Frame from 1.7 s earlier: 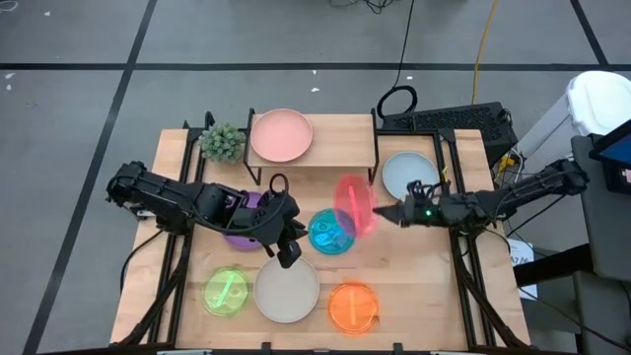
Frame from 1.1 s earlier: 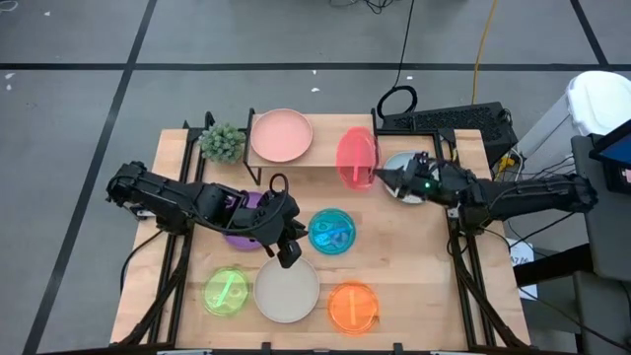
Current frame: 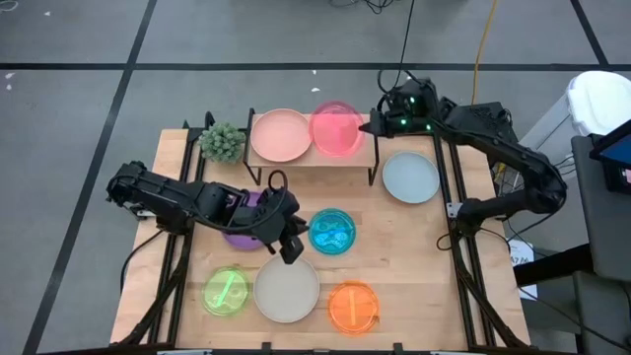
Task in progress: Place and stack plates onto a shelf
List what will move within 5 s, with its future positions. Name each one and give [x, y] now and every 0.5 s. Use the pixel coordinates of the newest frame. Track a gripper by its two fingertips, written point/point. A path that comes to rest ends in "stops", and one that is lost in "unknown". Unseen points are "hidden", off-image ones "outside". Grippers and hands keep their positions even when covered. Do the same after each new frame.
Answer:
translucent pink plate: [336, 129] [344, 128] [346, 130] [345, 130] [345, 130] [346, 133] [344, 138] [343, 142] stops
robot's right gripper: [360, 127]/[360, 127] [367, 125]/[367, 125] [370, 124]/[370, 124] [366, 122]/[366, 122] [367, 125]/[367, 125] [367, 126]/[367, 126] [364, 128]/[364, 128] [363, 129]/[366, 128] [351, 147]/[352, 146] [347, 151]/[347, 151] [348, 152]/[348, 152]

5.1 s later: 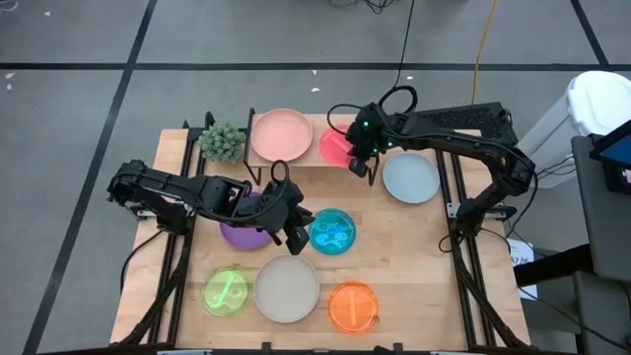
robot's left gripper: [312, 214]/[315, 219] [315, 214]/[317, 218] [314, 214]/[317, 218] [312, 214]/[315, 218] [294, 231]/[297, 235] [283, 263]/[288, 268] [266, 272]/[274, 283] [260, 263]/[272, 272] [257, 264]/[268, 273] [259, 265]/[265, 270] [260, 265]/[265, 269]
robot's right gripper: [348, 153]/[348, 153] [348, 152]/[348, 152] [348, 149]/[348, 149] [351, 141]/[351, 141] [371, 151]/[371, 151] [374, 185]/[374, 185] [375, 209]/[375, 209] [379, 223]/[379, 223] [379, 224]/[379, 224] stops

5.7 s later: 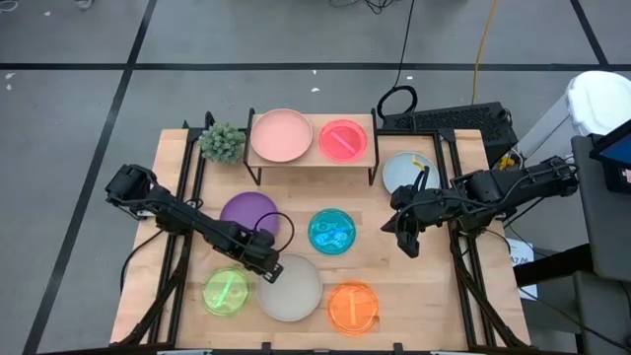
beige plate: [290, 288] [302, 288] [308, 264] [311, 227] [303, 184] [291, 142] [279, 120] [275, 121] [277, 128] [279, 131] [281, 132]
robot's left gripper: [265, 268]/[265, 268] [275, 268]/[276, 268] [282, 244]/[282, 244] [284, 208]/[284, 208] [274, 167]/[274, 167] [261, 129]/[262, 129] [247, 113]/[247, 113] [242, 114]/[242, 114] [249, 122]/[250, 122] stops
robot's right gripper: [382, 227]/[382, 227] [384, 225]/[384, 225] [386, 225]/[386, 225] [386, 223]/[386, 223] [389, 223]/[389, 223] [389, 222]/[389, 222] [384, 196]/[384, 196] [383, 193]/[383, 193] [382, 192]/[382, 192] stops

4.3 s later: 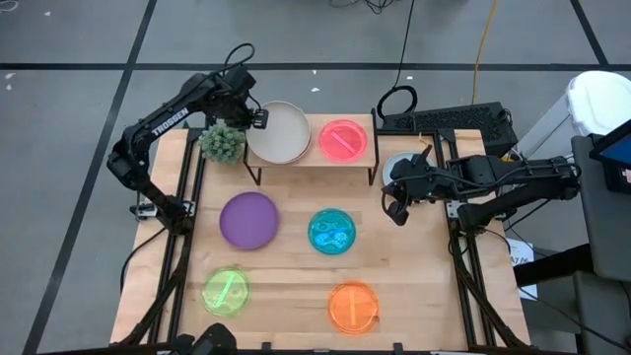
robot's left gripper: [248, 127]/[250, 127] [251, 125]/[252, 125] [248, 124]/[255, 125] [259, 134]/[265, 137] [284, 157]/[287, 164] [290, 167]/[293, 175] [287, 164]/[289, 171] [288, 164]/[291, 171] [282, 132]/[286, 139] [280, 139]/[284, 146] [281, 148]/[284, 155]
robot's right gripper: [382, 189]/[382, 189] [383, 187]/[383, 187] [383, 188]/[383, 188] [383, 188]/[383, 188] [388, 190]/[388, 190] [389, 209]/[389, 209] [384, 211]/[384, 211] [384, 211]/[384, 211] [380, 214]/[380, 214] [374, 221]/[374, 221] [375, 219]/[375, 219]

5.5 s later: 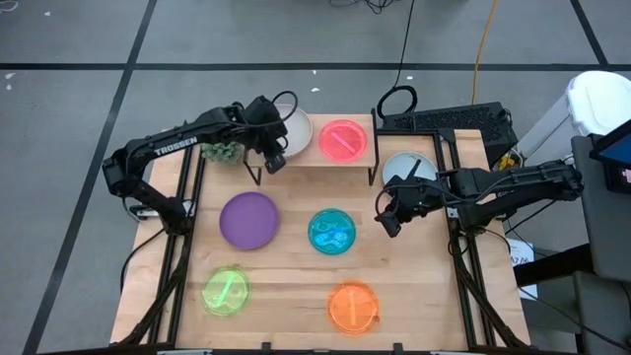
translucent teal plate: [331, 232] [331, 232] [331, 232] [331, 232] [331, 232] [330, 234] [331, 239] [335, 228] [343, 211] [355, 189] [358, 157]
robot's left gripper: [282, 149]/[284, 153] [288, 164]/[290, 168] [301, 191]/[303, 195] [303, 201]/[306, 205] [303, 198]/[305, 203] [301, 199]/[303, 204] [299, 196]/[301, 201] [298, 201]/[301, 205] [295, 211]/[299, 215] [291, 216]/[294, 220] [291, 217]/[294, 221]
robot's right gripper: [375, 219]/[375, 219] [366, 228]/[366, 228] [364, 230]/[368, 230] [355, 235]/[360, 235] [349, 234]/[355, 234] [350, 234]/[352, 234] [350, 233]/[350, 233] [353, 225]/[353, 225] [369, 208]/[369, 208] [381, 190]/[381, 190] [386, 161]/[386, 161]

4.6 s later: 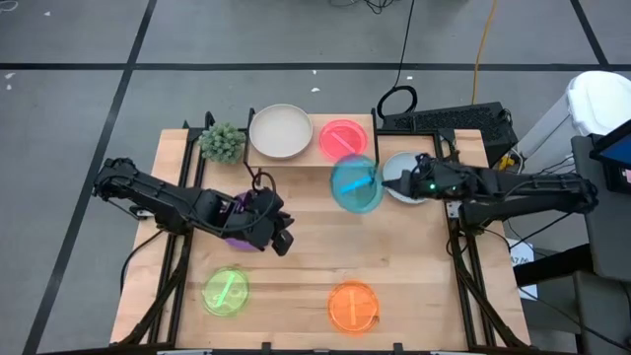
translucent teal plate: [357, 184] [357, 151] [350, 130] [344, 120] [341, 129] [343, 133] stops
robot's left gripper: [291, 217]/[294, 221] [291, 217]/[294, 221] [291, 208]/[294, 212] [286, 205]/[289, 209] [286, 201]/[289, 205] stops
robot's right gripper: [383, 183]/[383, 183] [386, 155]/[386, 155] [376, 130]/[376, 130] [372, 118]/[372, 118] [364, 125]/[364, 125] [367, 126]/[367, 126] stops

